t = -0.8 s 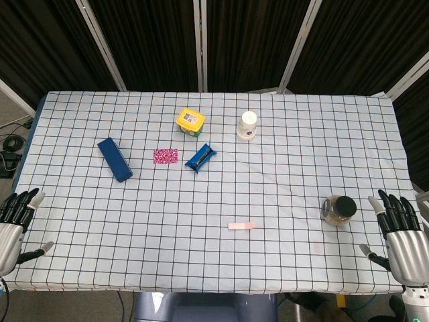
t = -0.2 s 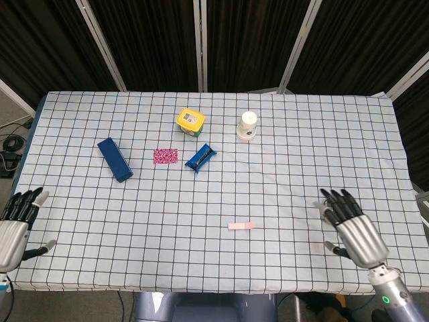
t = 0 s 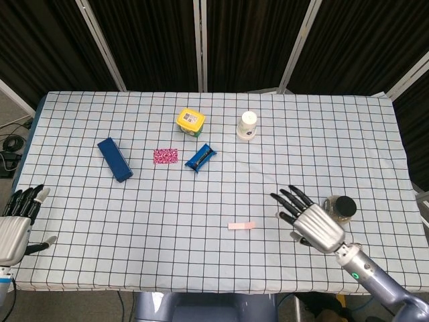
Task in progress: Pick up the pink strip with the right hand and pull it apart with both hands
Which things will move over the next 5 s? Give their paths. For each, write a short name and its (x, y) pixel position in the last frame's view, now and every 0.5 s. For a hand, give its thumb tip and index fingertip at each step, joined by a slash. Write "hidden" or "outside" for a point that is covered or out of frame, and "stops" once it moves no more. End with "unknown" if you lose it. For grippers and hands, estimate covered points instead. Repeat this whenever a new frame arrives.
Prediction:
pink paper strip: (242, 226) (242, 226) (242, 226) (242, 226) (243, 226) (245, 227) hidden (226, 198) (219, 190) (214, 193) (210, 194)
left robot hand: (56, 237)/(49, 188) (55, 234)/(48, 186) (55, 233)/(48, 186) (55, 233)/(48, 186) (55, 233)/(48, 186) (58, 233)/(51, 186) (80, 227)/(80, 184) (130, 217)/(137, 184) (177, 208)/(182, 187) (192, 203)/(194, 183) (200, 203)/(201, 186)
right robot hand: (291, 233)/(277, 215) (258, 227)/(249, 222) (252, 228)/(245, 226) (251, 228)/(244, 226) (250, 227)/(244, 225) (248, 225)/(241, 222) (236, 214)/(230, 211) (223, 199)/(216, 195) (220, 192)/(213, 187) (214, 193)/(208, 188) (212, 195)/(206, 190)

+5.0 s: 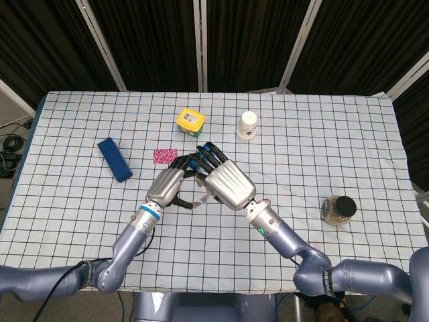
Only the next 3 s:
pink paper strip: (210, 194) (208, 194) (208, 195) (205, 195) (202, 194) (190, 193) (174, 192)
left robot hand: (200, 203)/(201, 186) (200, 203)/(200, 188) (206, 206)/(203, 192) (202, 204)/(201, 194) (199, 201)/(198, 195) (186, 197)/(185, 192) (172, 195)/(171, 189)
right robot hand: (212, 195)/(206, 190) (211, 195)/(206, 191) (209, 197)/(204, 192) (210, 195)/(205, 191) (212, 193)/(207, 189) (225, 190)/(219, 185) (240, 187)/(235, 182)

